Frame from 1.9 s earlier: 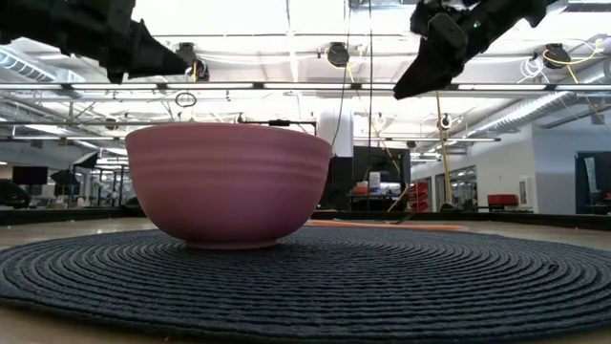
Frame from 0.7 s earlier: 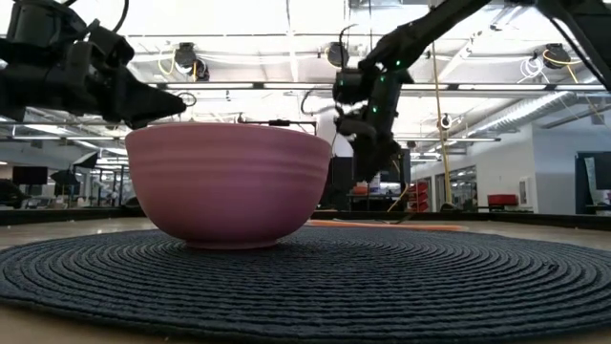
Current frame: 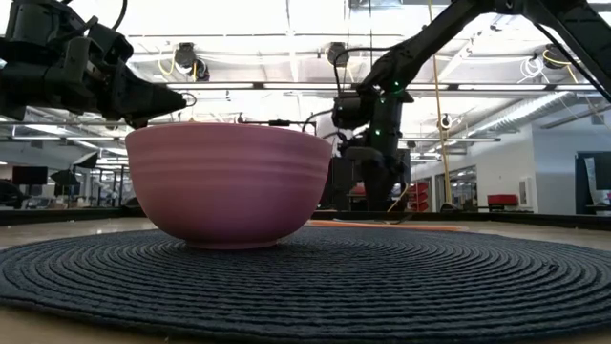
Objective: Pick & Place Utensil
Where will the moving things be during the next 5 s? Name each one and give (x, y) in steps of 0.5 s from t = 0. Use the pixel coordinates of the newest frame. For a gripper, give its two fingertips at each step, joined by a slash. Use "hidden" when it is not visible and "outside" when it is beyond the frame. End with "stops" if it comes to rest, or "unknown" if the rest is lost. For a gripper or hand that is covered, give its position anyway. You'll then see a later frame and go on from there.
grey spoon: (374, 221) (374, 221) (374, 221) (374, 221) (372, 216) (369, 192) (365, 167) (358, 139) (340, 91) (323, 44) (320, 40)
robot's left gripper: (187, 101)/(183, 97) (187, 101)/(183, 97) (187, 101)/(183, 97) (187, 101)/(183, 97) (187, 101)/(183, 97) (187, 101)/(183, 97) (187, 101)/(183, 97) (187, 84)/(182, 77) (214, 42)/(209, 34) (271, 35)/(269, 27) (294, 33)/(292, 23)
robot's right gripper: (370, 207)/(378, 207) (367, 211)/(375, 210) (373, 220)/(380, 219) (380, 228)/(385, 226) (383, 228)/(384, 228) (383, 228)/(383, 228) (371, 195)/(371, 195) (354, 136)/(354, 136) (329, 84)/(329, 84) (322, 55)/(322, 55) (318, 44)/(318, 44)

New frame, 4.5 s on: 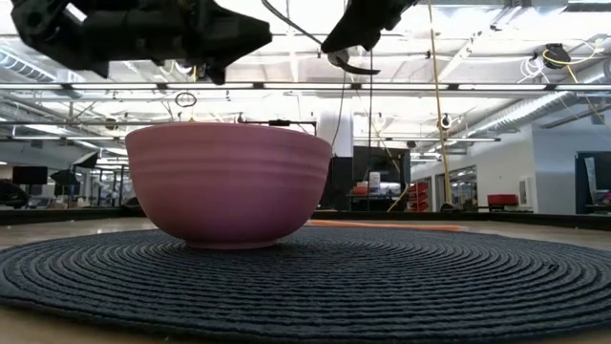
grey spoon: (323, 44) (320, 40) (317, 35) (314, 32) (314, 32) (313, 31) (312, 31) (281, 50) (249, 72) (230, 101) (230, 130)
robot's left gripper: (271, 35)/(269, 27) (294, 33)/(292, 23) (295, 25)/(293, 2) (294, 11)/(293, 2) (293, 8)/(293, 6) (293, 7)/(293, 6) (292, 8)/(291, 6) (277, 42)/(276, 40) (238, 56)/(237, 54) (233, 95)/(232, 92) (235, 126)/(235, 124)
robot's right gripper: (322, 55)/(322, 55) (318, 44)/(318, 44) (313, 41)/(313, 41) (309, 35)/(309, 36) (309, 35)/(309, 35) (309, 35)/(309, 36) (313, 38)/(312, 44) (316, 36)/(312, 49) (343, 47)/(345, 51) (386, 56)/(392, 55) (389, 91)/(394, 87)

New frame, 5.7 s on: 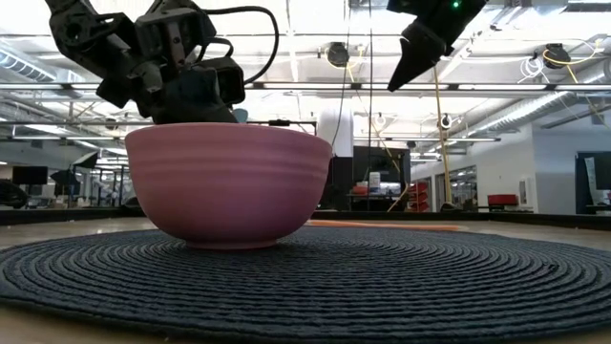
robot's left gripper: (242, 145)/(240, 134) (241, 141)/(237, 124) (243, 156)/(235, 137) (252, 150)/(243, 137) (266, 130)/(258, 121) (228, 24)/(217, 14) (204, 27)/(193, 18) (206, 17)/(197, 6) stops
robot's right gripper: (387, 93)/(393, 89) (387, 93)/(392, 89) (385, 92)/(391, 88) (383, 99)/(388, 95) (383, 99)/(388, 96) (407, 54)/(396, 62) outside/(489, 20) outside/(578, 4) outside outside/(606, 73) outside

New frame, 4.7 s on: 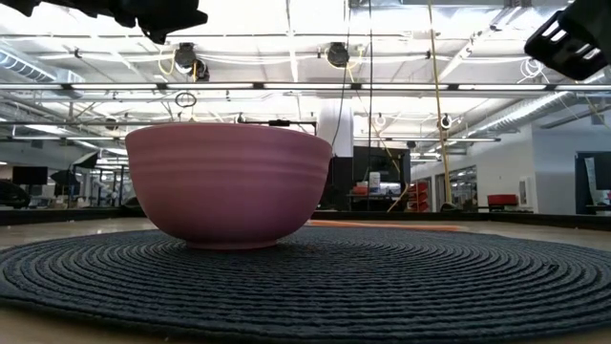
tall black cup: hidden hidden hidden hidden hidden (478, 38) (402, 82) (401, 116) (398, 136) (399, 143) (404, 156)
robot's left gripper: (207, 17)/(198, 4) (207, 17)/(198, 5) (207, 18)/(198, 5) (207, 19)/(198, 7) (205, 26)/(196, 15) (203, 36)/(194, 26) (202, 38)/(193, 27) stops
robot's right gripper: outside outside outside (583, 2)/(582, 3) outside (428, 18)/(428, 19) (370, 73)/(370, 73) (356, 89)/(356, 89) (362, 116)/(361, 116) (365, 130)/(364, 130) (366, 134)/(366, 134)

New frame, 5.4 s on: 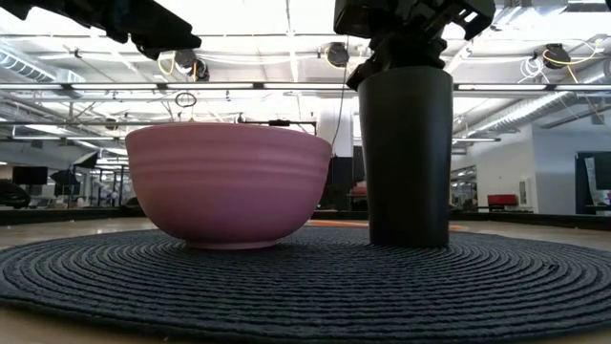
robot's left gripper: (201, 42)/(192, 31) (201, 42)/(192, 31) (201, 42)/(192, 31) (201, 43)/(192, 32) (199, 54)/(191, 46) (197, 61)/(189, 54) (195, 76)/(188, 70) stops
robot's right gripper: (369, 133)/(366, 135) (370, 116)/(362, 122) (381, 26)/(369, 40) (368, 59)/(370, 65) (329, 116)/(333, 120) (318, 175)/(323, 178) (316, 186)/(323, 188) (326, 207)/(335, 207) (330, 217)/(340, 217) (328, 229)/(336, 229) (359, 237)/(361, 236)

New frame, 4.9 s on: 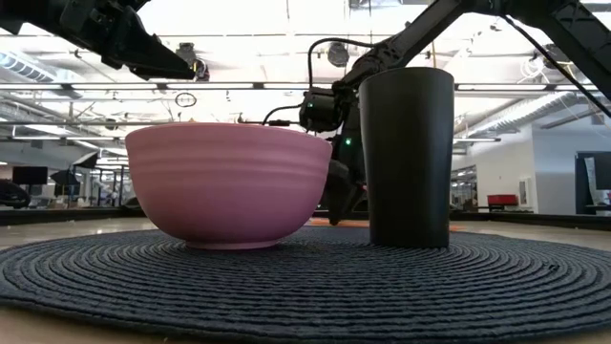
orange straw: (384, 225) (407, 223) (420, 214) (409, 154) (397, 74) (400, 51) (415, 20) (438, 10) (432, 11) (420, 12) (413, 13)
robot's left gripper: (196, 74)/(188, 67) (196, 74)/(188, 67) (196, 74)/(188, 67) (200, 63)/(193, 55) (203, 52)/(198, 42) (204, 50)/(198, 40) (206, 43)/(201, 32) stops
robot's right gripper: (352, 235)/(356, 235) (378, 239)/(378, 238) (374, 227)/(374, 227) (357, 148)/(357, 148) (353, 50)/(353, 50) outside outside outside outside outside outside

